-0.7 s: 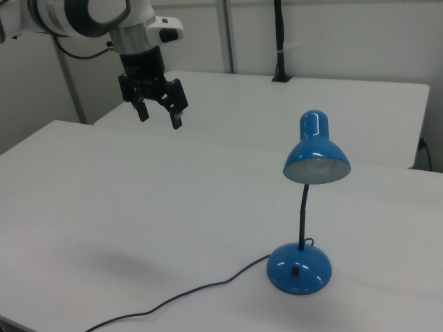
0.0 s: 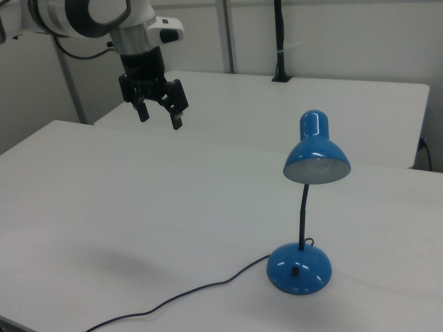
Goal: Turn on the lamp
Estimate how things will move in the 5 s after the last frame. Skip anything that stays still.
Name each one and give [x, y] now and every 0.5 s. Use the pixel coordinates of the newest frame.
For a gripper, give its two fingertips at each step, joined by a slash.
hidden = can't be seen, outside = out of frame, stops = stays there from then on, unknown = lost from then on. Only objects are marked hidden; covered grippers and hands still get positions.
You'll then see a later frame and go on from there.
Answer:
gripper: [178, 128]/[148, 121] [181, 135]/[145, 131] [200, 171]/[156, 172] [223, 228]/[201, 228] [237, 244]/[237, 244] [266, 253]/[265, 253] [285, 259]/[284, 259] [294, 265]/[294, 265] [299, 269]/[298, 269] stops

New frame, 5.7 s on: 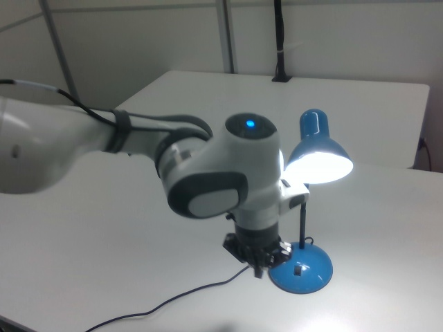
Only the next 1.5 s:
gripper: [261, 275]/[260, 275] [200, 206]/[199, 205] [166, 147]/[163, 146] [184, 145]/[159, 143]

